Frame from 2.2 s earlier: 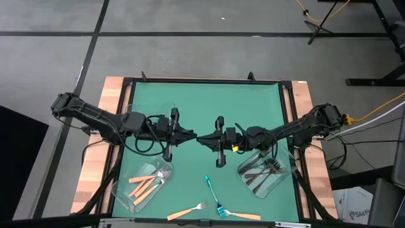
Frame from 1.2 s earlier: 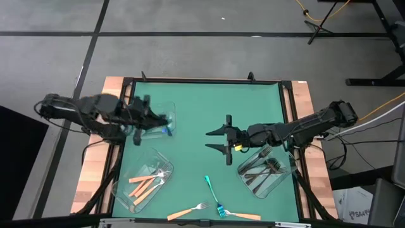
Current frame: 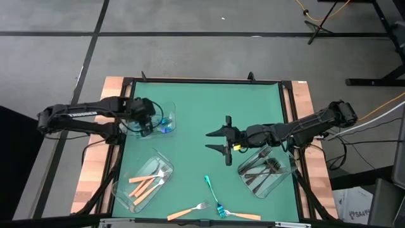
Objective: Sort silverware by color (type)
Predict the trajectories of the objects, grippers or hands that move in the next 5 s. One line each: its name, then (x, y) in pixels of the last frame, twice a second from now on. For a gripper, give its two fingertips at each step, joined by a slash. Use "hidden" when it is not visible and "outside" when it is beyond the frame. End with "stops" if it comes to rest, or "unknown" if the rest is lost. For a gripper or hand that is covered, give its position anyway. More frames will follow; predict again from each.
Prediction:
robot's left gripper: (151, 119)/(151, 119) (151, 122)/(151, 122) (150, 126)/(150, 126) (149, 126)/(150, 126) (150, 126)/(150, 126) (145, 123)/(146, 127) (156, 120)/(157, 124) (175, 152)/(175, 156) (182, 198)/(182, 203) (182, 211)/(182, 215) (183, 210)/(184, 214)
robot's right gripper: (205, 145)/(206, 135) (206, 145)/(206, 136) (206, 145)/(206, 136) (206, 145)/(206, 136) (206, 145)/(206, 136) (206, 146)/(207, 136) (211, 147)/(211, 137) (214, 146)/(214, 137) (214, 146)/(214, 137) (216, 147)/(216, 138) (218, 148)/(218, 139)

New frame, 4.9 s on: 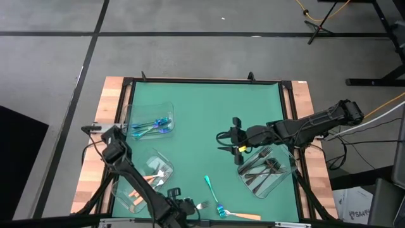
wooden-handled fork: (188, 211) (188, 211) (188, 211) (188, 211) (187, 212) (185, 207) (182, 201) (167, 192) (147, 181) (146, 176) (145, 177)
robot's left gripper: (183, 210)/(183, 214) (186, 211)/(187, 215) (186, 210)/(187, 214) (188, 211)/(188, 215) (188, 212)/(188, 214) (184, 209)/(184, 211) (175, 197)/(176, 199) (173, 197)/(173, 199) (144, 175)/(145, 177) stops

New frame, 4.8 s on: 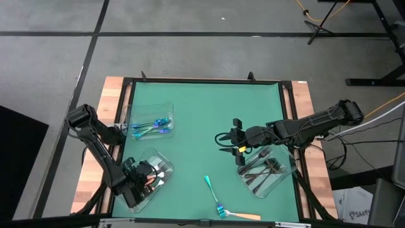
robot's left gripper: (146, 176)/(147, 177) (143, 176)/(144, 179) (141, 179)/(144, 183) (155, 191)/(156, 196) (195, 192)/(193, 198) (213, 194)/(210, 199) (219, 195)/(216, 199) (218, 191)/(216, 195) (216, 191)/(213, 195) (214, 188)/(211, 192) (212, 186)/(209, 190)

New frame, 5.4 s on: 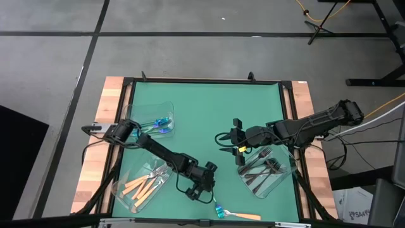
iridescent blue fork: (213, 197) (214, 197) (214, 191) (214, 183) (213, 177) (211, 174) (200, 161) (174, 138) (154, 128) (150, 126) (148, 125)
wooden-handled fork: (241, 215) (241, 215) (242, 212) (244, 209) stops
robot's left gripper: (211, 185)/(208, 188) (209, 186)/(208, 187) (209, 185)/(208, 187) (208, 178)/(208, 180) (207, 177)/(207, 178) (207, 176)/(207, 176) (189, 164)/(189, 164) (163, 138)/(163, 138) (146, 123)/(146, 123) (137, 121)/(137, 121) (137, 124)/(137, 124)
robot's right gripper: (220, 149)/(219, 140) (220, 149)/(219, 140) (220, 149)/(219, 140) (220, 149)/(219, 140) (220, 149)/(219, 140) (219, 151)/(218, 142) (224, 146)/(223, 137) (225, 147)/(225, 138) (235, 171)/(235, 161) (235, 186)/(235, 176) (232, 185)/(232, 175)

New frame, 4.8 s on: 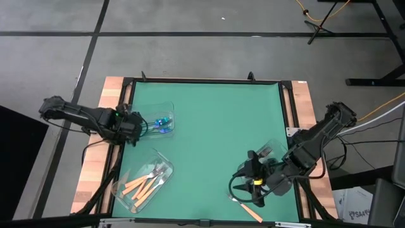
robot's left gripper: (137, 122)/(137, 122) (136, 122)/(136, 122) (137, 123)/(137, 123) (136, 123)/(136, 123) (136, 123)/(136, 124) (135, 123)/(136, 125) (135, 122)/(136, 125) (138, 123)/(140, 127) (170, 129)/(171, 134) (177, 146)/(176, 151) (179, 154)/(179, 159)
robot's right gripper: (233, 187)/(233, 177) (229, 181)/(230, 171) (229, 180)/(229, 171) (229, 180)/(229, 171) (228, 182)/(228, 173) (228, 184)/(229, 174) (228, 184)/(229, 174) (228, 191)/(228, 181) (232, 210)/(231, 200) (231, 226)/(233, 215) (241, 223)/(244, 214)

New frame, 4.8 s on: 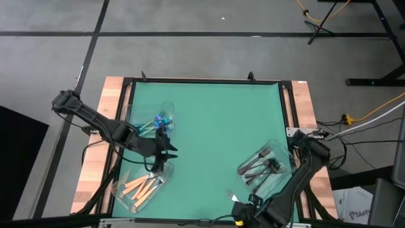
robot's left gripper: (178, 151)/(178, 156) (181, 156)/(181, 161) stops
robot's right gripper: (239, 226)/(242, 217) (242, 217)/(246, 208) (241, 211)/(245, 203) (239, 202)/(243, 194) (239, 204)/(242, 196) (238, 205)/(239, 196) (239, 203)/(239, 195) (237, 205)/(236, 196) (237, 206)/(236, 197) (238, 204)/(237, 196) (241, 208)/(240, 199)

